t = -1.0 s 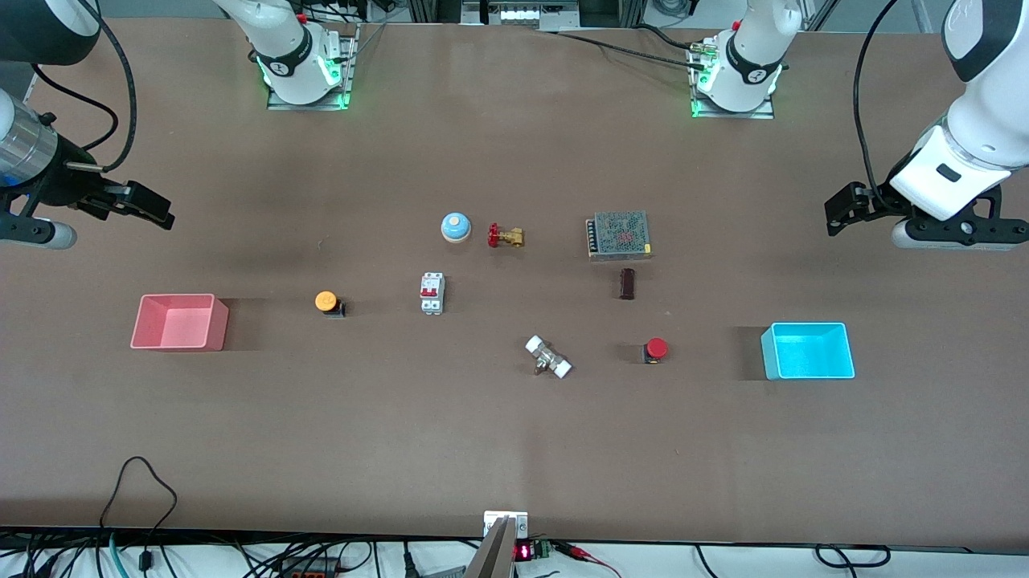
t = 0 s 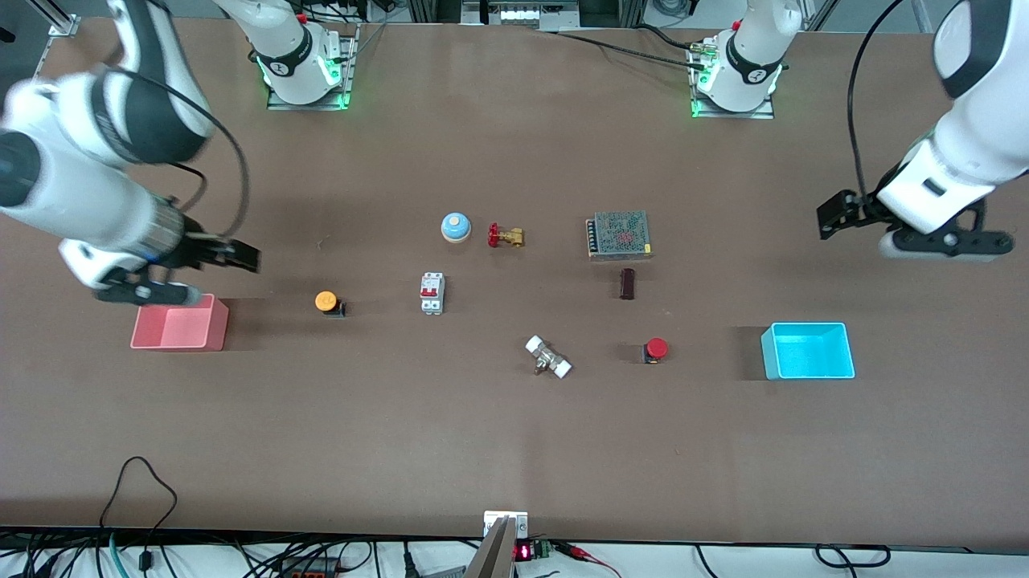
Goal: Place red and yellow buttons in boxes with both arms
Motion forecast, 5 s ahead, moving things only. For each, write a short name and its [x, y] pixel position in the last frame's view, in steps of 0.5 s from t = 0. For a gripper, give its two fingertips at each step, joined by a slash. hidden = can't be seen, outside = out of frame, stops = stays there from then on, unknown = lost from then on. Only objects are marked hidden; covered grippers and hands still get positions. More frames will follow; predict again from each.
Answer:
yellow push button: [330, 303] [330, 303] [330, 303] [330, 303] [330, 303] [330, 303] [269, 308] [189, 315] [148, 323] [175, 330] [182, 328]
robot's left gripper: [823, 234]/[885, 237] [730, 278]/[785, 283] [656, 344]/[704, 346] [629, 351]/[673, 354] [637, 355]/[659, 356] [677, 358]/[695, 358] [805, 349]/[825, 348] [811, 349]/[830, 348] [796, 351]/[813, 350] [786, 351]/[825, 350] [804, 346]/[852, 345]
robot's right gripper: [198, 263]/[250, 266] [276, 300]/[323, 297] [295, 308]/[339, 304] [299, 306]/[342, 301] [309, 308]/[348, 303] [323, 307]/[342, 305] [285, 320]/[306, 319] [160, 310]/[183, 311] [153, 328]/[174, 328] [177, 333]/[197, 332] [183, 330]/[202, 329]

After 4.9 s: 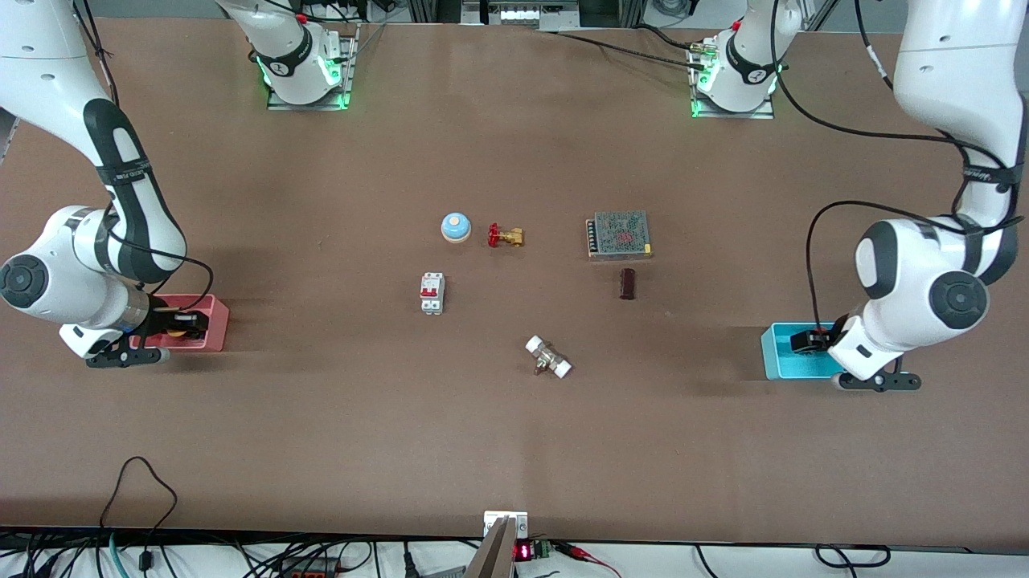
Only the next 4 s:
robot's left gripper: [796, 349]/[842, 349] [831, 322]/[886, 323] [845, 279]/[909, 275] [832, 249]/[894, 249] [834, 232]/[898, 233] stops
robot's right gripper: [183, 331]/[202, 329] [181, 330]/[201, 328] [172, 329]/[204, 327] [157, 330]/[192, 327] [131, 311]/[175, 306] [178, 268]/[234, 264] [113, 215]/[176, 219] stops

